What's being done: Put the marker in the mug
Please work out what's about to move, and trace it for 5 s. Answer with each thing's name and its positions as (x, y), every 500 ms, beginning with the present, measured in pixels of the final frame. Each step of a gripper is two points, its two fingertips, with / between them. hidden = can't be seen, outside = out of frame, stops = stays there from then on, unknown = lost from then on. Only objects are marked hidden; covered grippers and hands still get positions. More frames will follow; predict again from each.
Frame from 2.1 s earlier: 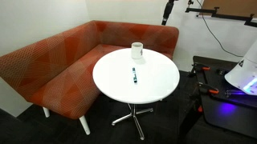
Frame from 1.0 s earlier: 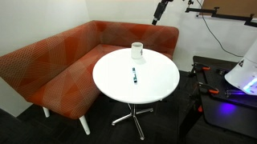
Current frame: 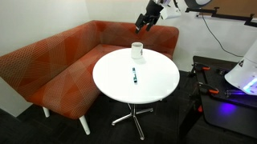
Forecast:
gripper: (146, 30)/(137, 33) (147, 31)/(137, 33) (148, 40)/(136, 41) (140, 58)/(129, 57) (141, 61)/(129, 61) (141, 61)/(129, 63) (141, 65)/(129, 68) (141, 68)/(129, 71) (141, 69)/(130, 73) (140, 71)/(131, 74) (137, 73)/(135, 73)

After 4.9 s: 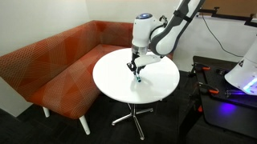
teal and black marker: (137, 75) (135, 71) (134, 67) (134, 59) (136, 50) (137, 42) (138, 34) (137, 27) (139, 16) stops
gripper: (138, 73)/(134, 74) (137, 72)/(135, 73) (134, 66)/(132, 66) (133, 59)/(131, 59) (136, 48)/(133, 49) (139, 38)/(136, 39) (139, 33)/(137, 34) (138, 27)/(136, 28) (140, 16)/(137, 16) stops

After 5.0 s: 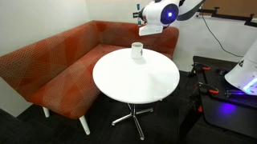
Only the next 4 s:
teal and black marker: (139, 14) (140, 16) (140, 22) (137, 25) (137, 33) (137, 37) hidden (137, 49) hidden
gripper: (140, 15)/(137, 15) (141, 15)/(139, 15) (141, 21)/(138, 22) (138, 25)/(136, 25) (137, 32)/(135, 32) (139, 35)/(135, 36) (141, 35)/(131, 36) (141, 33)/(129, 34) (142, 28)/(129, 28)

